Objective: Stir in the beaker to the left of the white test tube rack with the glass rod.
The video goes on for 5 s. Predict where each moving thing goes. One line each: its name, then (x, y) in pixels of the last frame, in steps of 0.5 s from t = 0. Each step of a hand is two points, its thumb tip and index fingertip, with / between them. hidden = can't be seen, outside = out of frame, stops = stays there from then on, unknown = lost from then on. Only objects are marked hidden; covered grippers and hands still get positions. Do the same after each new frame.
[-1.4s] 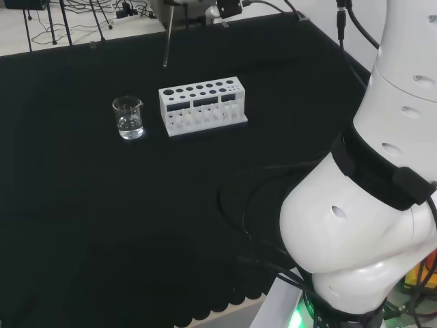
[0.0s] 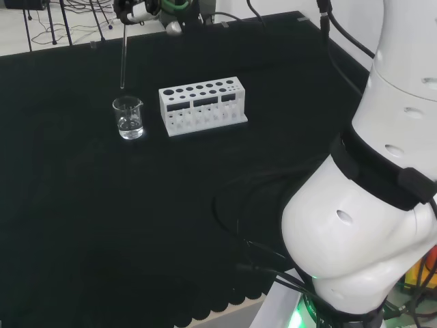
glass rod: (124, 53) (126, 64) (130, 76) (128, 90) (124, 92) (129, 89) (135, 91) (126, 94) (126, 91) (130, 88) (136, 91)
robot hand: (126, 20)/(122, 17) (128, 31)/(124, 27) (131, 43)/(127, 40) (130, 58)/(126, 53) (126, 59)/(122, 54) (130, 57)/(126, 52) (135, 59)/(131, 53) (127, 63)/(123, 57) (126, 59)/(122, 54) (131, 56)/(126, 51) (137, 59)/(133, 54)

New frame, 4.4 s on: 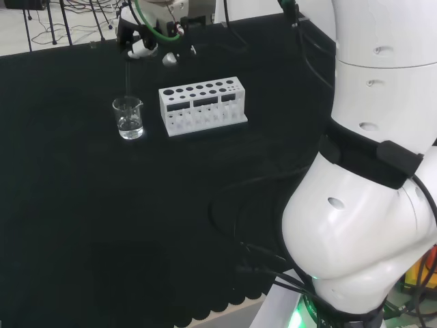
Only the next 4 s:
glass rod: (128, 87) (138, 90) (129, 92) (124, 91) (132, 89) (133, 91) (126, 93) (125, 91) (131, 91)
robot hand: (128, 55)/(124, 50) (139, 59)/(135, 53) (130, 62)/(126, 56) (125, 60)/(121, 54) (132, 57)/(128, 51) (134, 60)/(130, 54) (127, 61)/(122, 56) (126, 60)/(122, 54) (132, 60)/(128, 54)

